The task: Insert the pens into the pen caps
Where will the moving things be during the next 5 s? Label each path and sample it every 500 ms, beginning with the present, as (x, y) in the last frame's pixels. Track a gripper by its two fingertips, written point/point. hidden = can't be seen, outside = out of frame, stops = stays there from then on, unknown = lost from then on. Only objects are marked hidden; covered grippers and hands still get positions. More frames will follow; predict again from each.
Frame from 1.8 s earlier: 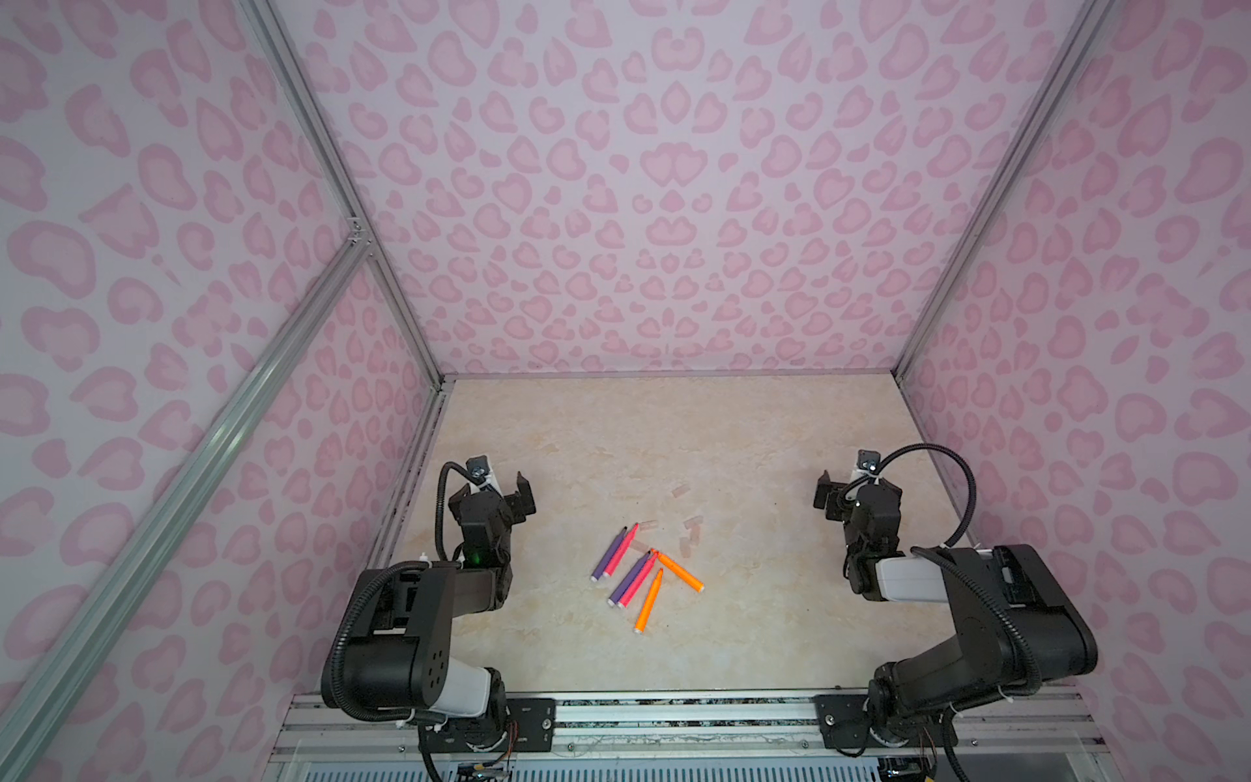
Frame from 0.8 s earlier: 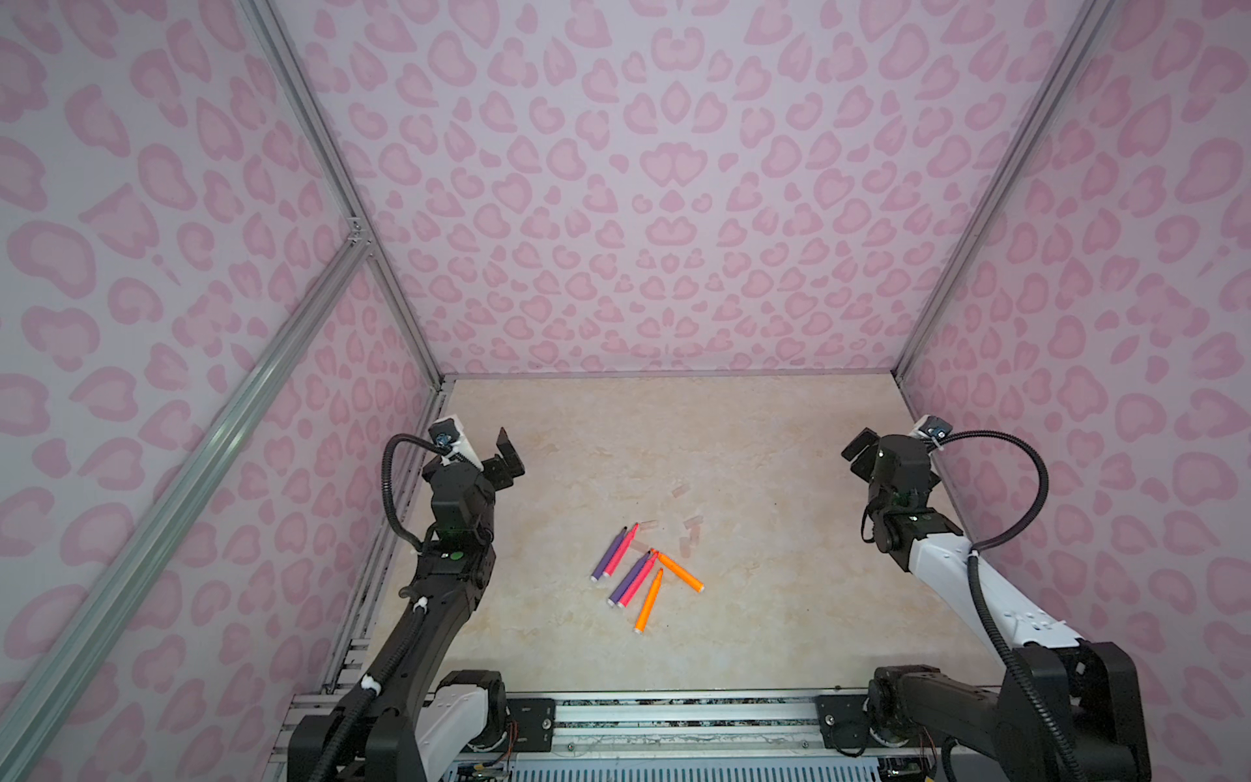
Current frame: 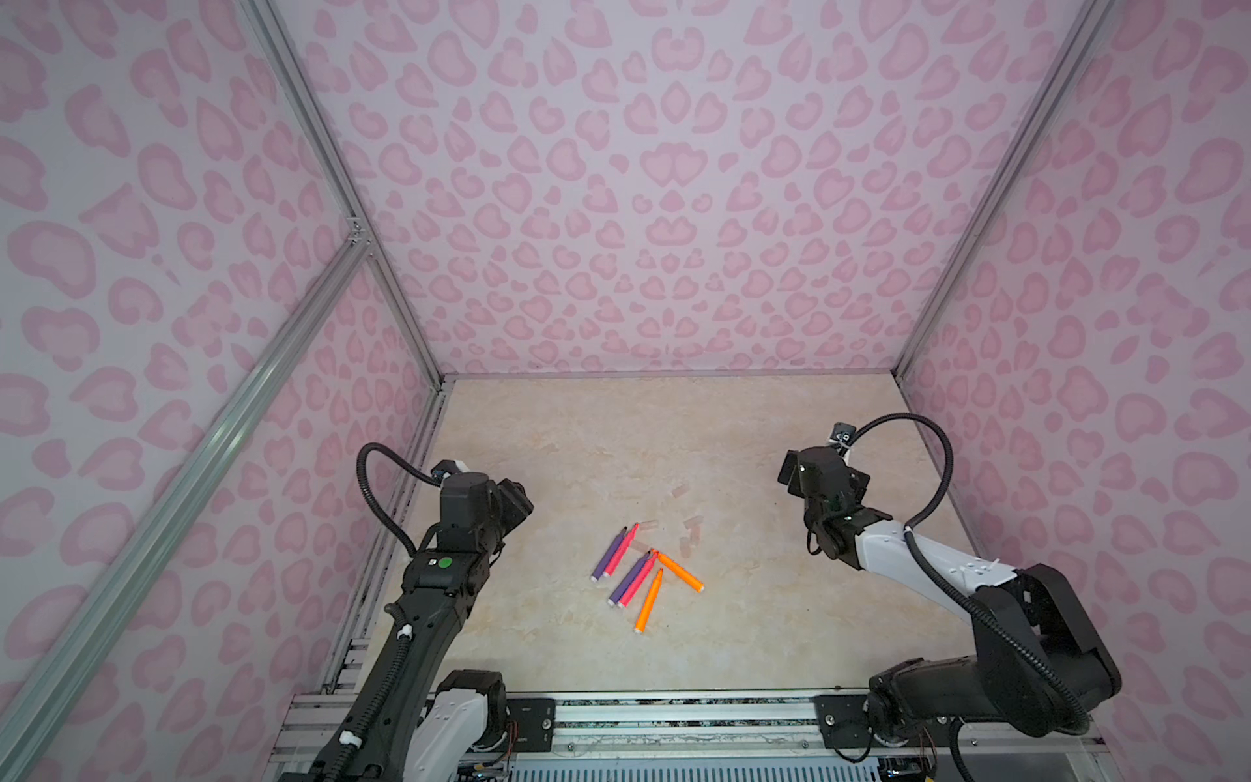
orange pen: (680, 571) (680, 571) hidden hidden hidden hidden hidden hidden (654, 492) (660, 491) (667, 494)
robot's left gripper: (495, 509)/(522, 487) (581, 567)/(606, 550) (683, 579)/(706, 569) (676, 589)/(700, 579) (671, 583)/(690, 575) (668, 578)/(681, 572) (673, 569)/(680, 567) (671, 472)/(680, 474) (657, 506)/(663, 511) (657, 498)/(663, 503) (666, 495)/(671, 501)
robot's right gripper: (799, 454)/(849, 470) (809, 456)/(859, 473) (810, 462)/(859, 479) (808, 463)/(856, 479) (808, 463)/(856, 479) (808, 464)/(855, 479) (808, 464)/(855, 480) (820, 463)/(868, 484) (754, 460)/(789, 466) (700, 479)/(721, 476) (679, 488)/(698, 484)

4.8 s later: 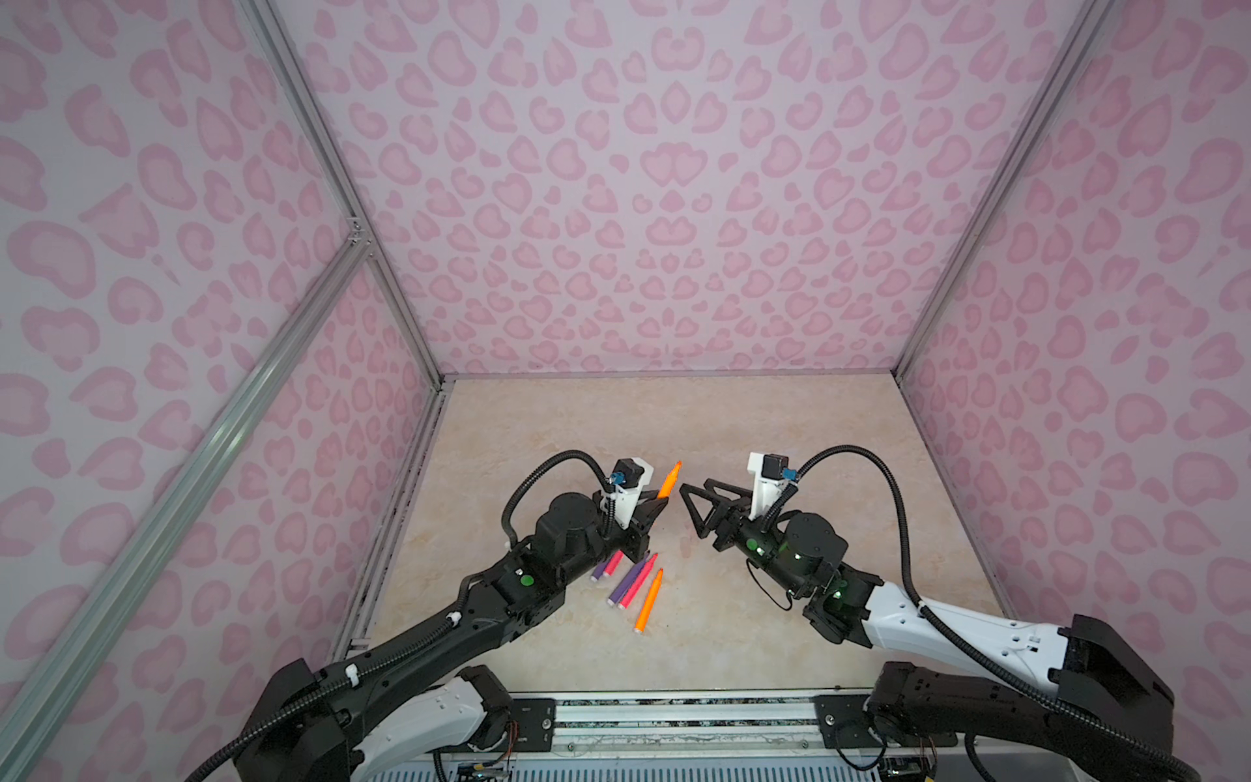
orange pen: (665, 491) (668, 496) (664, 496) (657, 498) (613, 486) (567, 484) (583, 493) stops
robot's left gripper: (660, 495)/(666, 500) (669, 498)/(674, 504) (663, 500)/(669, 505) (660, 501)/(669, 508) (627, 483)/(634, 485) (561, 496)/(568, 495) (587, 504)/(594, 503) stops
robot's right gripper: (683, 487)/(704, 483) (670, 483)/(684, 481) (656, 481)/(658, 480) (648, 485)/(651, 484) (653, 488)/(675, 484) (691, 459)/(718, 463) (699, 483)/(722, 486) (673, 492)/(694, 495) (667, 490)/(688, 494) stops

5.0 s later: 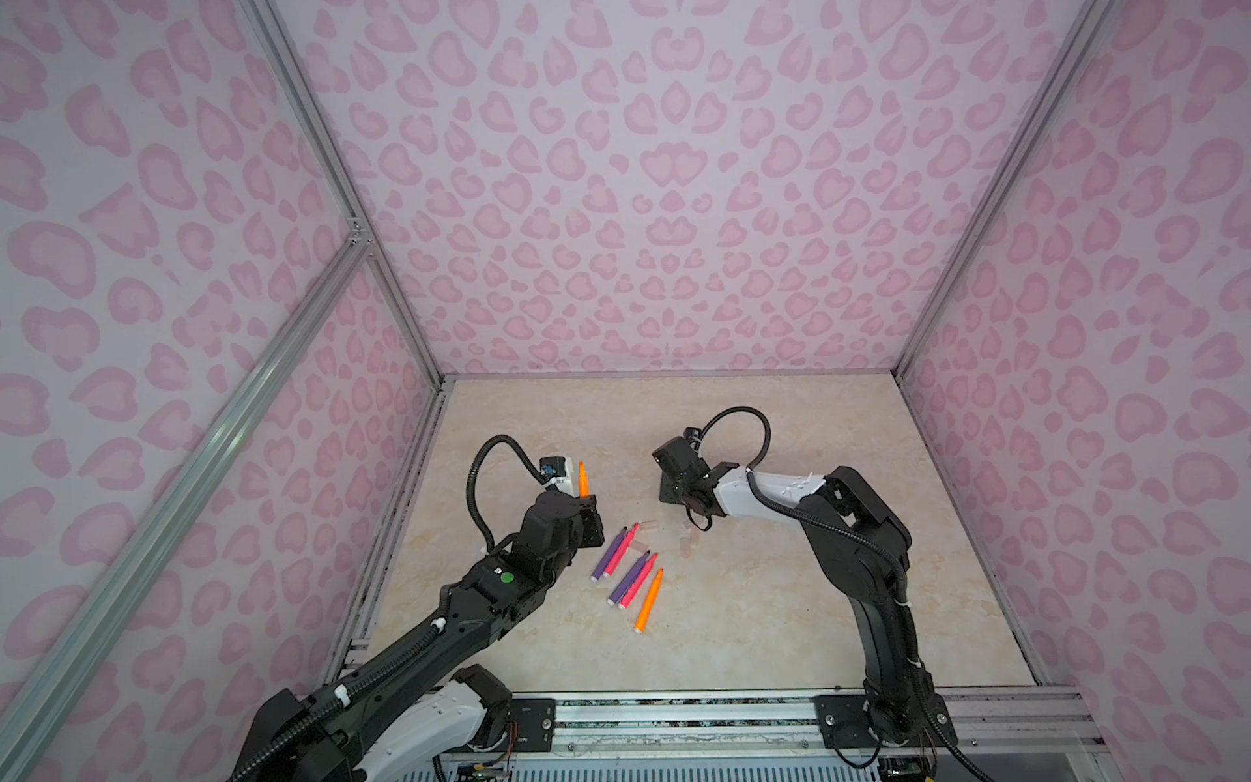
orange pen: (584, 491) (586, 491) (599, 495) (611, 499) (623, 502) (645, 512) (651, 514) (649, 514) (645, 517) (641, 522) (639, 532)
clear pen cap: hidden hidden hidden hidden (692, 448) (684, 446) (669, 456) (655, 459) (650, 468) (647, 478) (649, 493)
robot's left gripper: (586, 499)/(593, 498) (587, 499)/(595, 499) (589, 500)/(596, 499) (600, 500)/(606, 500) (632, 507)/(637, 510) (654, 517)/(658, 521) (660, 518)/(665, 523) (658, 517)/(663, 522) (653, 517)/(658, 522) (649, 519)/(654, 523) (648, 528)/(653, 534)
robot's right gripper: (672, 484)/(684, 486) (677, 485)/(683, 485) (677, 484)/(684, 485) (686, 471)/(690, 471) (694, 448)/(697, 449) (687, 445)/(689, 445) (671, 454)/(674, 453) (656, 457)/(659, 456) (654, 463)/(657, 462) (645, 475)/(647, 473) (646, 492)/(648, 491)

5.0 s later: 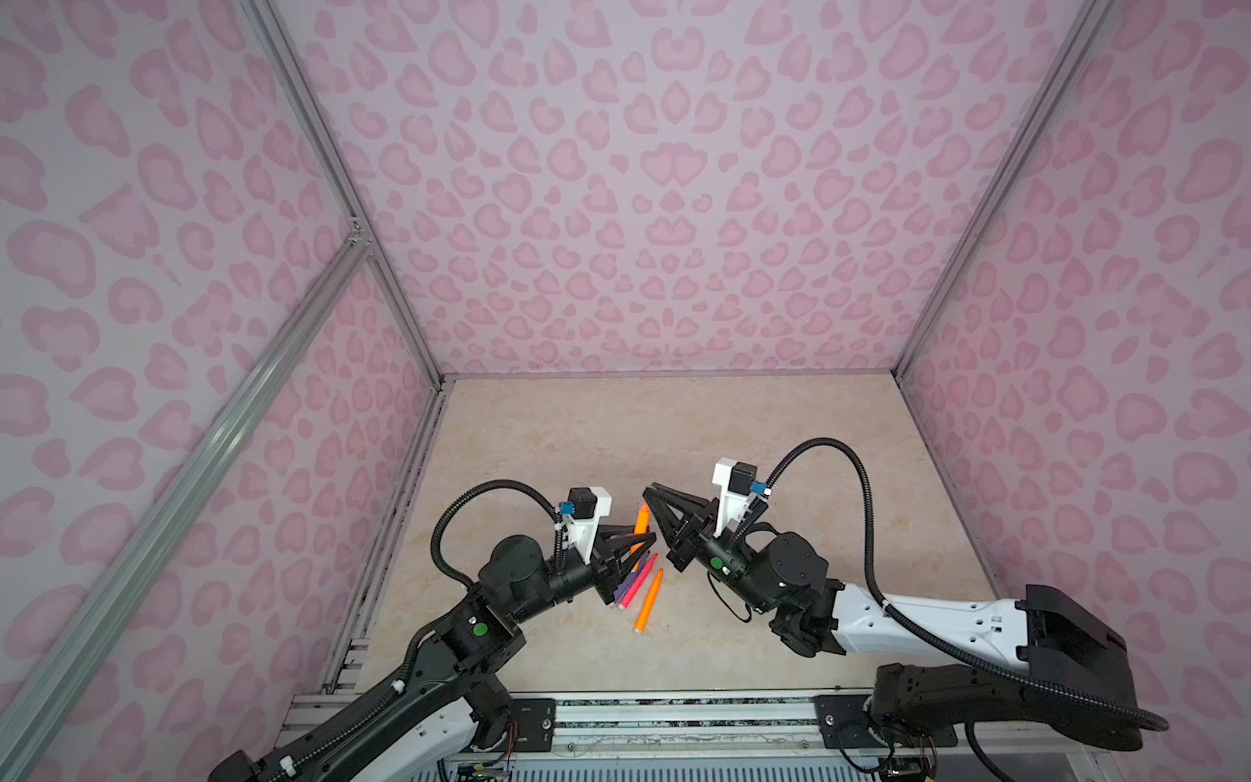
orange pen: (639, 532) (639, 520) (642, 527) (642, 525) (645, 524) (648, 534) (651, 549) (650, 567) (649, 572) (651, 565) (652, 560)
clear pen cap: (649, 493) (647, 485) (663, 503) (664, 502) (661, 495) (664, 506) (670, 522) (670, 542) (671, 550) (674, 542) (676, 534)
robot's left gripper: (648, 528)/(653, 534) (648, 519)/(653, 524) (653, 521)/(660, 527) (649, 518)/(656, 523) (650, 517)/(657, 523) (651, 529)/(657, 534) (655, 541)/(660, 548) (658, 560)/(662, 568) (649, 562)/(654, 570) stops
robot's right gripper: (646, 492)/(648, 491) (648, 495)/(669, 481) (643, 463)/(673, 455) (638, 473)/(657, 468) (647, 471)/(648, 471) (654, 490)/(657, 490) (658, 506)/(661, 505) (661, 533)/(664, 532) (655, 542)/(659, 541) (655, 531)/(659, 531) (651, 532)/(654, 531)

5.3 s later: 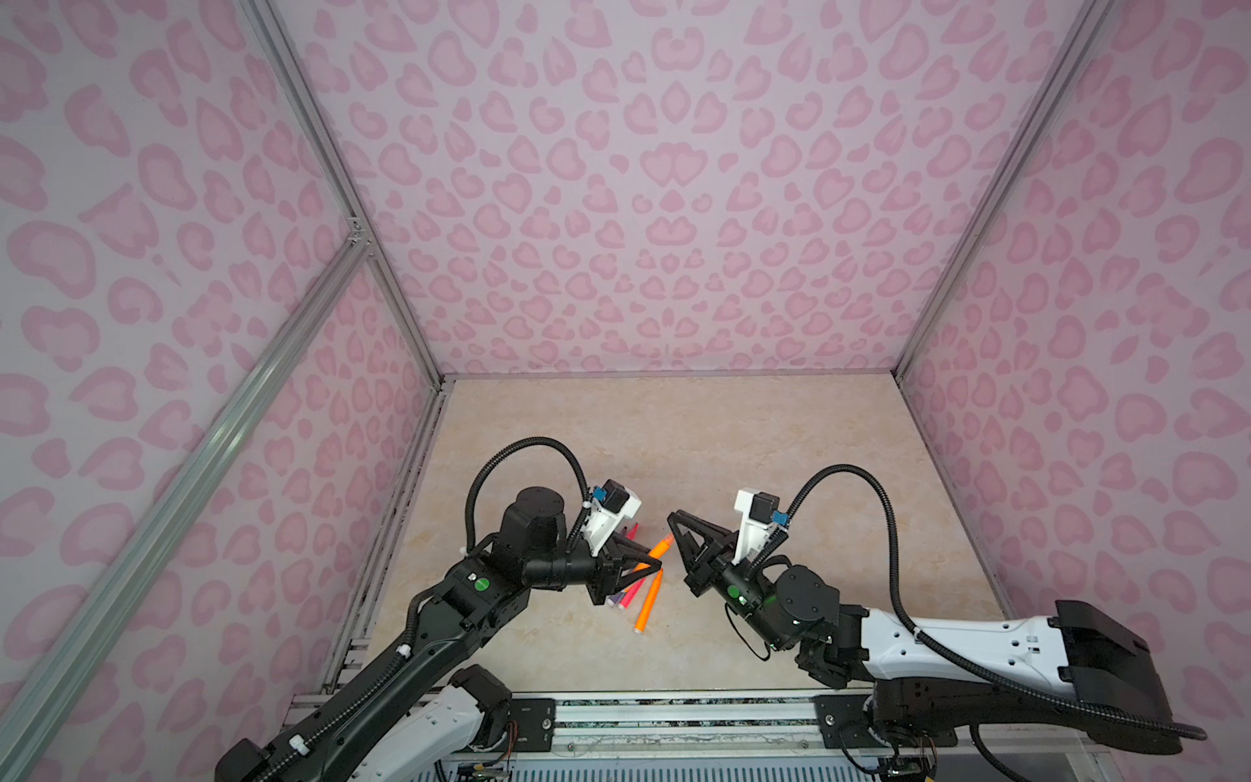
orange pen: (653, 557) (659, 533) (659, 526) hidden hidden hidden (543, 500) (543, 500) hidden (543, 500) (543, 500)
clear pen cap: (678, 528) (684, 506) (684, 499) hidden hidden hidden hidden hidden hidden (538, 475) (538, 475)
robot's left gripper: (651, 550)/(655, 556) (658, 526)/(662, 532) (659, 518)/(663, 525) (612, 470)/(620, 472) (547, 490)/(555, 488) (535, 496)/(542, 494) (538, 501)/(546, 500) (533, 504)/(554, 499) (564, 514)/(591, 514) (592, 546)/(614, 551) (599, 549)/(617, 553)
robot's right gripper: (668, 523)/(671, 522) (674, 498)/(677, 498) (676, 490)/(679, 491) (677, 483)/(705, 481) (706, 471)/(742, 470) (725, 494)/(756, 498) (725, 453)/(768, 459) (730, 449)/(776, 448) (774, 438)/(823, 446) (780, 448)/(825, 458) (776, 444)/(816, 453)

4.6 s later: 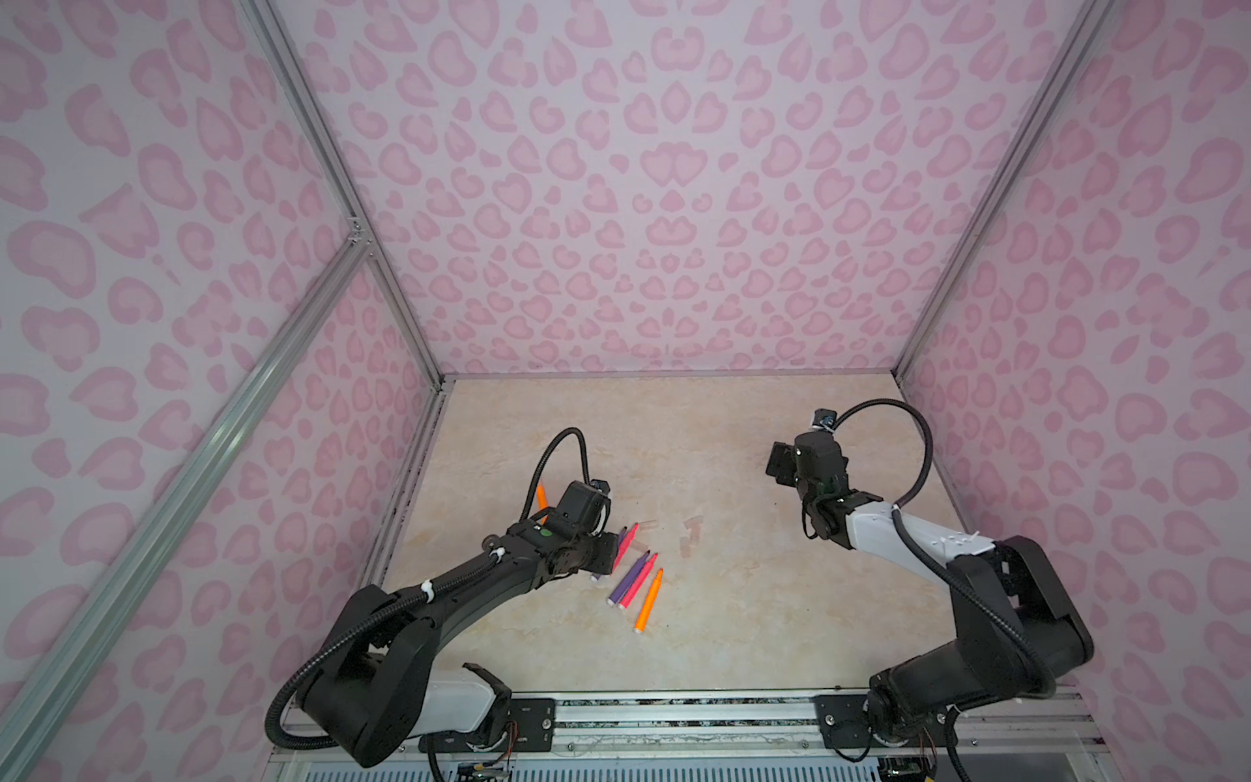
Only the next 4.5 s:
pink pen: (622, 549) (622, 549) (622, 549) (622, 549) (622, 549) (624, 531) (636, 461) (641, 479) (651, 483) (667, 487)
robot's left gripper: (594, 547)/(616, 552) (599, 549)/(618, 553) (610, 555)/(626, 561) (614, 556)/(628, 562) (616, 557)/(624, 560) (616, 549)/(623, 551) (628, 484)/(635, 487) (637, 491)/(644, 495) (648, 496)/(654, 500) (659, 500)/(665, 504)
robot's right gripper: (778, 446)/(822, 456) (777, 444)/(816, 453) (777, 442)/(816, 452) (776, 442)/(815, 452) (776, 442)/(815, 452) (776, 438)/(814, 449) (711, 458)/(739, 461) (661, 484)/(682, 479) (643, 480)/(660, 476) (655, 475)/(668, 472)

